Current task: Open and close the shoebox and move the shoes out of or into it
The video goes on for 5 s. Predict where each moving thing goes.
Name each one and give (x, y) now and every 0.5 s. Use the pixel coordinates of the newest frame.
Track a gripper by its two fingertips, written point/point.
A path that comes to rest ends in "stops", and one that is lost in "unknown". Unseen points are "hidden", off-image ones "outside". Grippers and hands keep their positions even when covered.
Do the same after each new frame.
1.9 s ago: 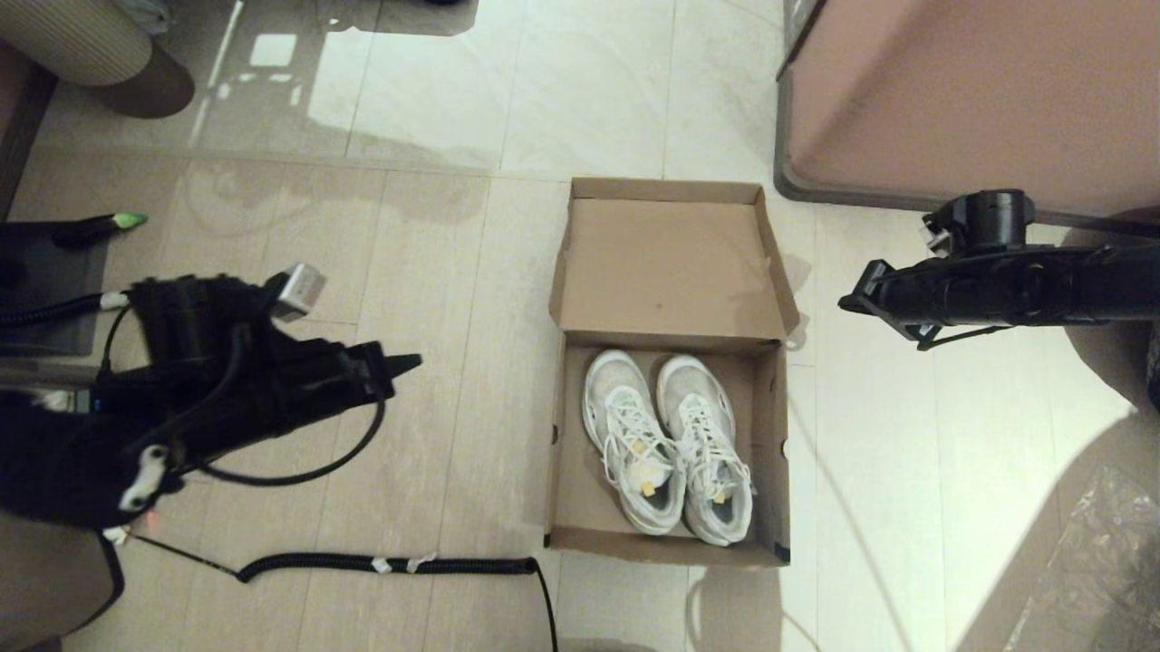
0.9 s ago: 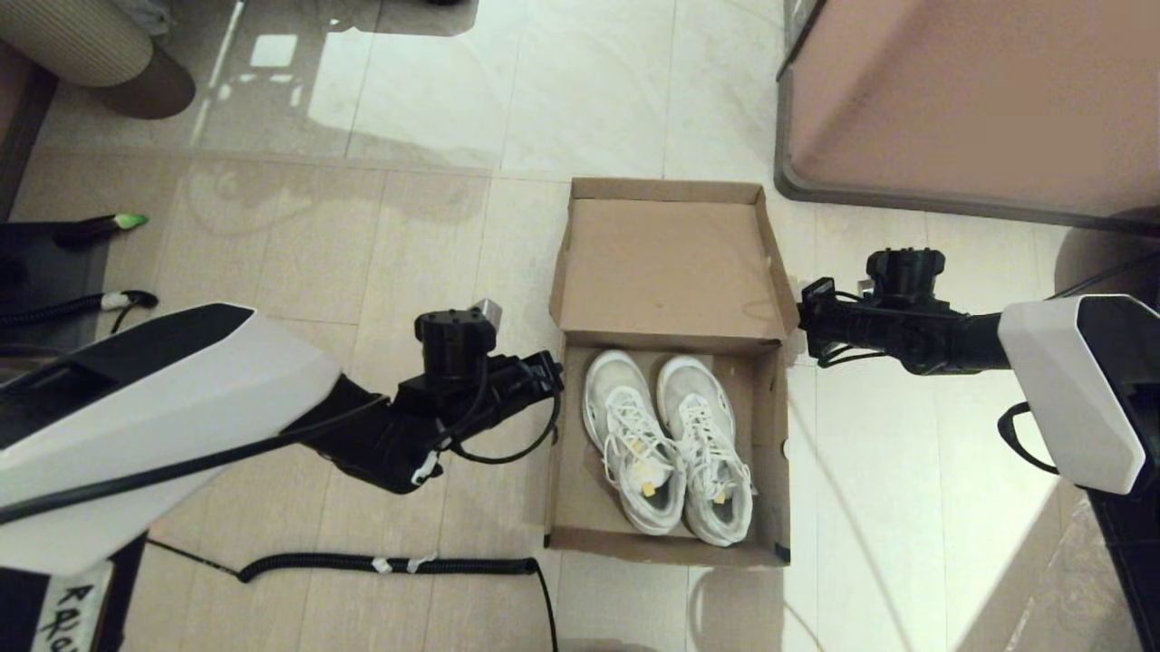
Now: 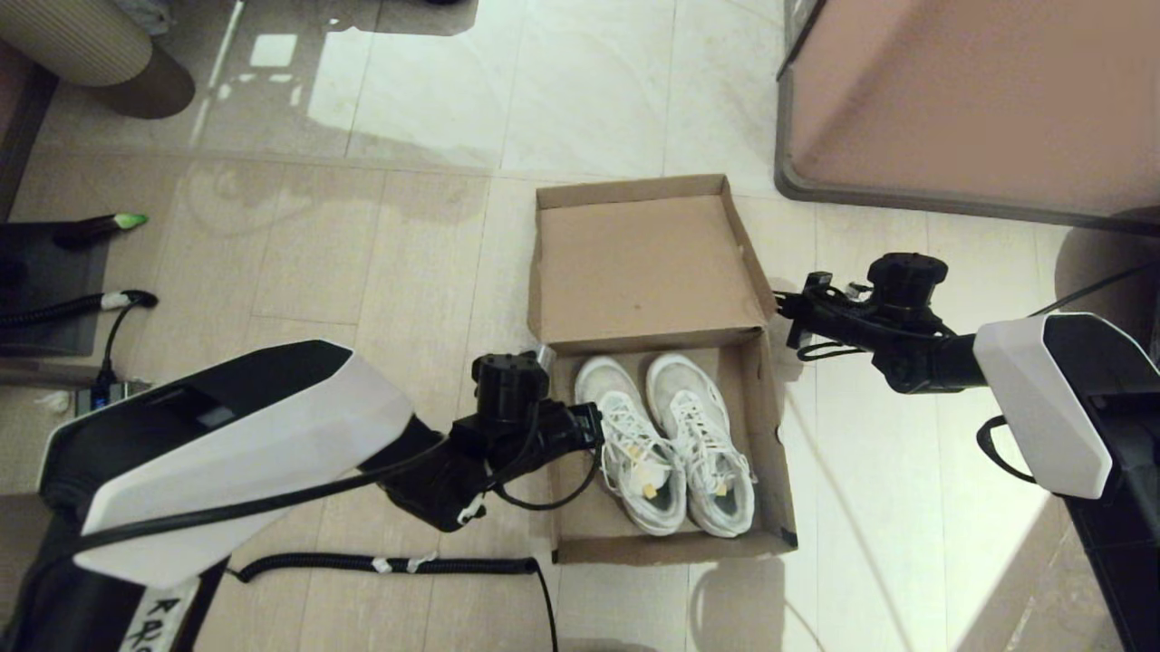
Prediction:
brown cardboard shoebox: (660, 368) (659, 371) (658, 388) (655, 397) (654, 397) (654, 396) (652, 393) (652, 379) (653, 362) (656, 348) (660, 343)
white sneaker: (631, 444) (629, 446) (619, 458) (613, 464) stops
white sneaker: (701, 444) (700, 447) (691, 466) (683, 477) stops
robot's left gripper: (596, 420)/(598, 420) (599, 435)/(601, 435) (591, 442)/(593, 442) (578, 449)/(580, 449) (577, 462)/(579, 462) (577, 467)/(579, 467) (579, 472)/(581, 472) (585, 484)/(587, 484) (594, 494)/(596, 494) (599, 500)/(601, 500) (606, 508)/(608, 508)
robot's right gripper: (759, 290)/(758, 292) (755, 312)/(755, 314) (755, 357)/(756, 359) (763, 367)/(763, 369) (765, 354)/(765, 356) (763, 322)/(763, 324) (757, 308)/(757, 310) (753, 298)/(753, 300) (756, 286)/(755, 289) (764, 275)/(763, 277) (765, 268)/(764, 270)

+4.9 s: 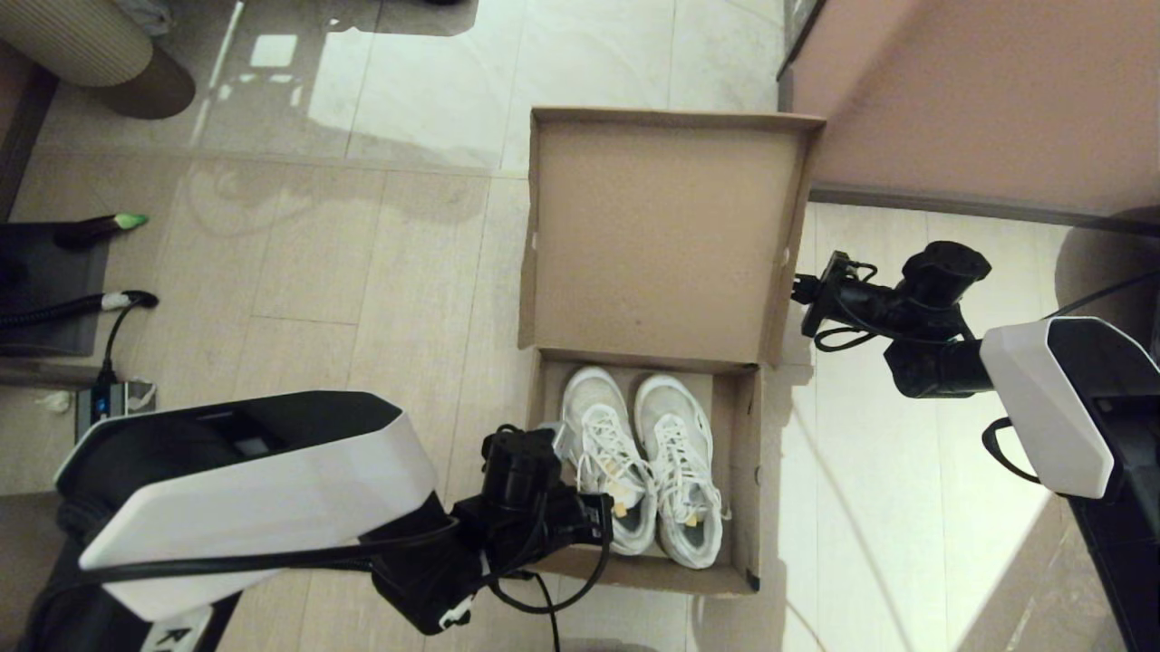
brown cardboard shoebox: (658, 342) (665, 344) (669, 346) (670, 349) (673, 357) (671, 390) (661, 438) (646, 468) stops
robot's left gripper: (606, 507)/(608, 507) (606, 508)/(608, 509) (607, 509)/(609, 510) (587, 518)/(589, 518) (529, 401)/(532, 401) (455, 262)/(457, 261) (429, 242)/(431, 242) (480, 273)/(482, 272) (348, 372)/(350, 372) (199, 520)/(202, 520) outside
robot's right gripper: (764, 270)/(763, 273) (773, 255)/(773, 257) (780, 241)/(779, 244) (785, 232)/(784, 235) (789, 237)/(788, 240) (800, 272)/(800, 275) (823, 353)/(823, 357) (859, 414)/(859, 418) (988, 406)/(985, 411) outside outside

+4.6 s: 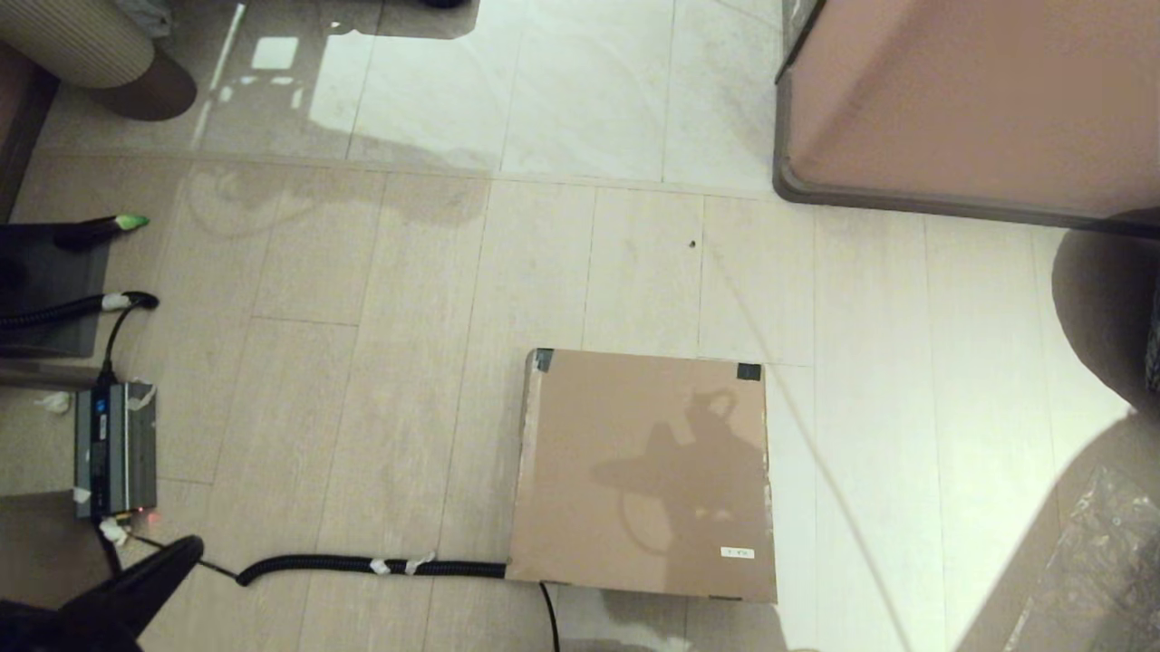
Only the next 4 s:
robot's left gripper: (186, 548)/(190, 548) outside outside outside stops
robot's right gripper: outside outside outside (1037, 620)/(1039, 620) outside outside outside stops

